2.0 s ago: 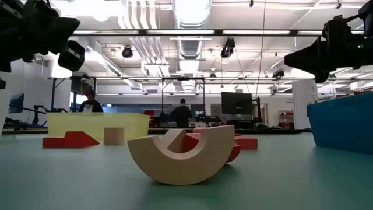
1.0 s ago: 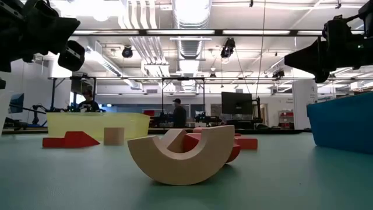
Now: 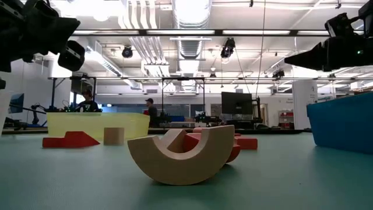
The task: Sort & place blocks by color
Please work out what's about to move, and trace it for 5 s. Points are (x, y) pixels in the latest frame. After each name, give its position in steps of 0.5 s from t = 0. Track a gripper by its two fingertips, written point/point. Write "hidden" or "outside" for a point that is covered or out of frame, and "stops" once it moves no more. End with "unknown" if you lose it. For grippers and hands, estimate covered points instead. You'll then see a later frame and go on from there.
robot's left gripper: (80, 30)/(80, 30) (80, 30)/(80, 30) (88, 31)/(88, 31) outside outside outside outside (99, 4)/(99, 4) (107, 27)/(107, 27) (124, 75)/(124, 75) (114, 99)/(124, 99)
robot's right gripper: (280, 70)/(280, 70) (279, 65)/(280, 67) (279, 48)/(279, 54) (281, 34)/(280, 41) (281, 34)/(281, 41) (284, 6)/(283, 13) outside/(274, 7) (272, 4)/(272, 11) (271, 5)/(272, 12) (271, 3)/(271, 10) outside/(272, 6)

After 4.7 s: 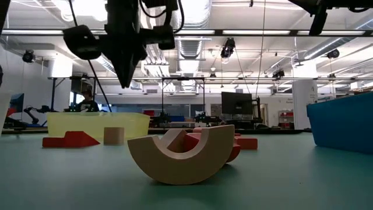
natural wooden cube: (114, 136) (114, 136) (114, 136) (113, 136) (113, 125) (114, 98) (115, 70) (116, 65) (115, 93) hidden hidden
robot's left gripper: (124, 85)/(124, 85) (100, 109)/(117, 109) (108, 115)/(126, 115) (102, 127)/(120, 129) (107, 129)/(120, 130) (118, 117)/(129, 117) (117, 58)/(127, 55) (110, 60)/(118, 57) (111, 90)/(118, 90) (100, 115)/(107, 115) (98, 123)/(105, 124)
robot's right gripper: (271, 0)/(271, 8) outside/(274, 4) outside/(275, 2) outside/(275, 1) outside/(275, 1) outside/(273, 8) (273, 9)/(273, 16) (274, 14)/(275, 20) stops

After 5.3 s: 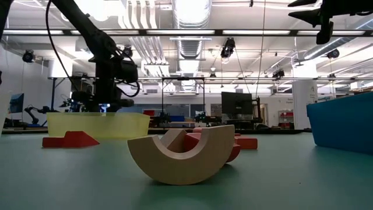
robot's left gripper: (99, 123)/(107, 124) (100, 121)/(110, 121) (115, 84)/(123, 81) (129, 53)/(135, 46) (134, 41)/(140, 32) (134, 39)/(139, 29) stops
robot's right gripper: (273, 15)/(275, 22) (272, 17)/(274, 23) (254, 40)/(257, 46) (238, 48)/(241, 53) (230, 69)/(235, 72) (222, 96)/(228, 98) (216, 107)/(225, 109) (211, 115)/(226, 118) (212, 125)/(227, 126) (211, 127)/(225, 127) (214, 129)/(224, 130)

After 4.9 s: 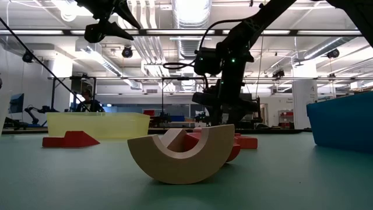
red rectangular block: hidden hidden (225, 103) (233, 59) (301, 32) (361, 39) hidden hidden hidden hidden hidden
robot's right gripper: (213, 129)/(225, 130) (217, 129)/(223, 129) (223, 105)/(228, 105) (233, 52)/(236, 55) (295, 24)/(297, 29) outside outside outside outside outside (291, 33)/(296, 41)

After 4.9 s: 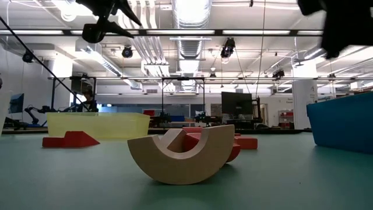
red wedge block: (79, 140) (79, 140) (79, 140) (79, 140) (79, 140) (78, 140) (81, 140) (90, 141) (94, 129) (101, 71) hidden
robot's left gripper: (133, 35)/(139, 24) (133, 28)/(141, 16) (124, 19)/(139, 4) (70, 60)/(88, 55) (79, 107)/(94, 108) (80, 124)/(94, 127) (78, 132)/(92, 135) (87, 135)/(101, 137) (90, 136)/(100, 137) (96, 70)/(107, 63) outside
robot's right gripper: (311, 43)/(315, 52) (251, 11)/(255, 18) (251, 8)/(254, 14) (251, 9)/(254, 14) (251, 9)/(254, 14) (251, 9)/(254, 14) (251, 9)/(254, 14) (251, 9)/(254, 14) (251, 9)/(254, 14) (252, 10)/(254, 15) (251, 14)/(254, 19)

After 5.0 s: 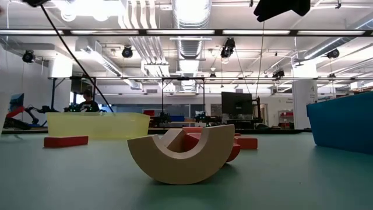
robot's left gripper: outside outside outside outside outside outside outside outside (72, 37)/(88, 20) (97, 46)/(108, 32) (102, 32)/(109, 17)
robot's right gripper: (251, 14)/(254, 19) (251, 16)/(254, 21) (251, 16)/(254, 21) (251, 16)/(254, 21) (251, 16)/(254, 21) (251, 16)/(254, 21) (251, 15)/(254, 21) (246, 0)/(250, 8) (239, 5)/(243, 13) (224, 2)/(227, 11) (215, 43)/(213, 48)

